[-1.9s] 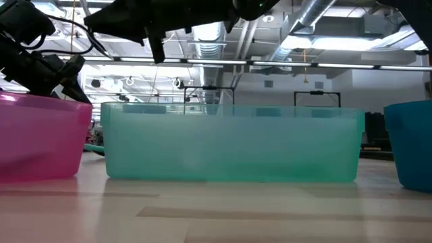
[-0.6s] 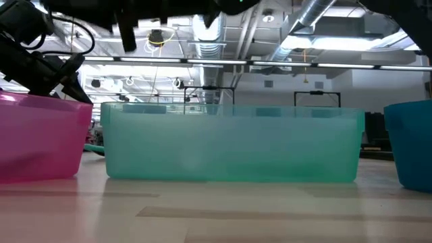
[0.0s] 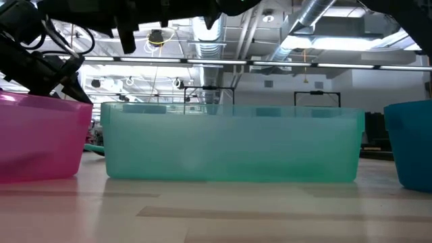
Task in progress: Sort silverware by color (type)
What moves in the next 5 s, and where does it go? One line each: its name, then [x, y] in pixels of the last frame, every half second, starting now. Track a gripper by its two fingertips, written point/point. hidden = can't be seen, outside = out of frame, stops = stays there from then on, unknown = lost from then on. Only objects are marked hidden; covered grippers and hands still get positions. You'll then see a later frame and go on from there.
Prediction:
silver metal utensil: [57, 35] [24, 43] [26, 65] [14, 81] [14, 93] [18, 98] hidden hidden hidden hidden hidden
robot's left gripper: [81, 114]/[91, 106] [81, 114]/[91, 106] [81, 114]/[91, 106] [80, 114]/[91, 106] [80, 114]/[90, 106] [80, 114]/[90, 106] [79, 113]/[90, 106] [79, 113]/[89, 106] [79, 113]/[89, 106] [79, 113]/[89, 106] [91, 104]/[99, 96]
robot's right gripper: [41, 4]/[42, 5] outside [10, 29]/[11, 30] outside [5, 93]/[7, 94] [9, 98]/[13, 99] [10, 98]/[15, 99] [11, 97]/[22, 99] [31, 28]/[41, 36] [121, 63]/[128, 65] [170, 99]/[178, 101]

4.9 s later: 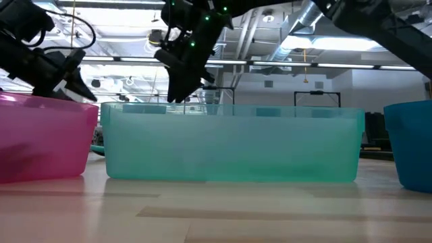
robot's left gripper: [86, 110]/[95, 102] [102, 102]/[109, 91] [118, 107]/[126, 95] [125, 55]/[132, 43] [118, 47]/[125, 37] [117, 48]/[125, 38] [116, 50]/[124, 41] stops
robot's right gripper: [169, 100]/[176, 102] [184, 87]/[193, 89] [196, 82]/[204, 85] [176, 70]/[184, 75] [170, 108]/[178, 110] [170, 140]/[181, 140] [177, 144]/[187, 143] [177, 144]/[188, 143] [180, 152]/[192, 151] [181, 155]/[190, 154] [189, 154]/[189, 154]

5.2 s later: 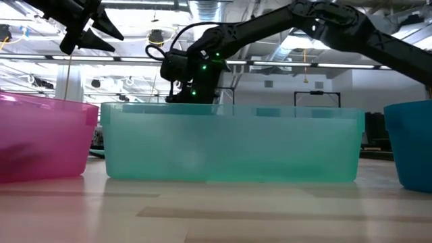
green-handled spoon: hidden hidden [194, 74] [194, 58] [193, 32] [192, 11] hidden hidden hidden hidden hidden
robot's left gripper: [115, 51]/[124, 41] [115, 51]/[124, 41] [115, 54]/[123, 43] [131, 43]/[136, 29] [133, 29]/[137, 17] outside [128, 7]/outside outside outside outside outside
robot's right gripper: [191, 153]/[191, 153] [196, 137]/[196, 137] [195, 104]/[195, 104] [190, 48]/[190, 48] [194, 30]/[194, 30] [200, 22]/[200, 22] outside outside outside outside outside

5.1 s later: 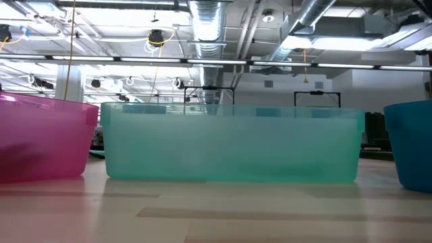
green-handled spoon: hidden hidden [201, 44] [202, 68] [226, 64] hidden hidden hidden hidden hidden hidden
robot's left gripper: outside outside [156, 4]/outside [155, 7]/outside [158, 14]/outside [160, 21]/[162, 7] [159, 23]/[162, 10] [158, 32]/[161, 19] [141, 72]/[147, 64] [139, 97]/[145, 91] [146, 107]/[153, 101]
robot's right gripper: outside outside [207, 50]/[207, 50] [221, 68]/[220, 69] [252, 92]/[252, 92] [252, 138]/[251, 138] [250, 135]/[247, 136] [228, 68]/[230, 76] [221, 63]/[226, 69] [238, 97]/[244, 100] [240, 106]/[246, 108]

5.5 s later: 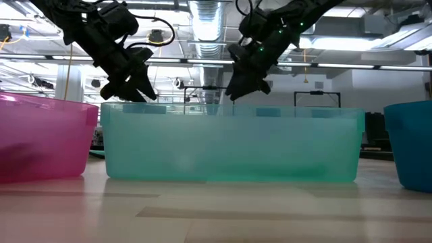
silver metal spoon: hidden hidden hidden hidden hidden hidden hidden hidden [225, 102] [226, 93] [227, 79]
robot's left gripper: [147, 105]/[155, 99] [150, 103]/[158, 97] [157, 96]/[164, 89] [154, 97]/[162, 91] [153, 108]/[161, 102] [154, 109]/[161, 104] [154, 109]/[162, 103] [155, 109]/[162, 103] [157, 108]/[164, 101] stops
robot's right gripper: [225, 94]/[230, 99] [228, 99]/[233, 103] [235, 104]/[240, 107] [235, 136]/[242, 137] [231, 149]/[238, 149] [236, 160]/[243, 159] [246, 161]/[248, 161] [240, 142]/[242, 142] [231, 112]/[233, 113] [228, 99]/[230, 99] [233, 81]/[235, 81]

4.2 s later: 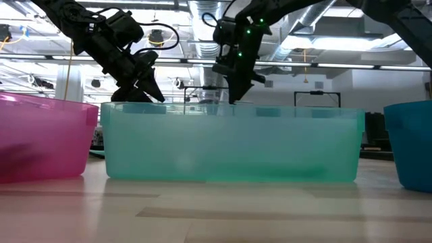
silver metal spoon: [225, 102] [226, 88] [224, 71] [215, 52] [211, 41] hidden hidden hidden hidden [151, 2] [139, 15]
robot's left gripper: [157, 108]/[164, 101] [158, 107]/[164, 100] [158, 107]/[165, 99] [162, 103]/[168, 96] [163, 102]/[168, 95] [164, 101]/[169, 94] [163, 102]/[169, 95] [166, 99]/[171, 92] [162, 103]/[168, 97] [156, 109]/[161, 104] [155, 110]/[160, 105]
robot's right gripper: [232, 104]/[234, 104] [230, 97]/[232, 97] [231, 68]/[233, 68] [222, 49]/[224, 50] [228, 38]/[230, 40] [219, 9]/[222, 11] outside outside outside outside outside

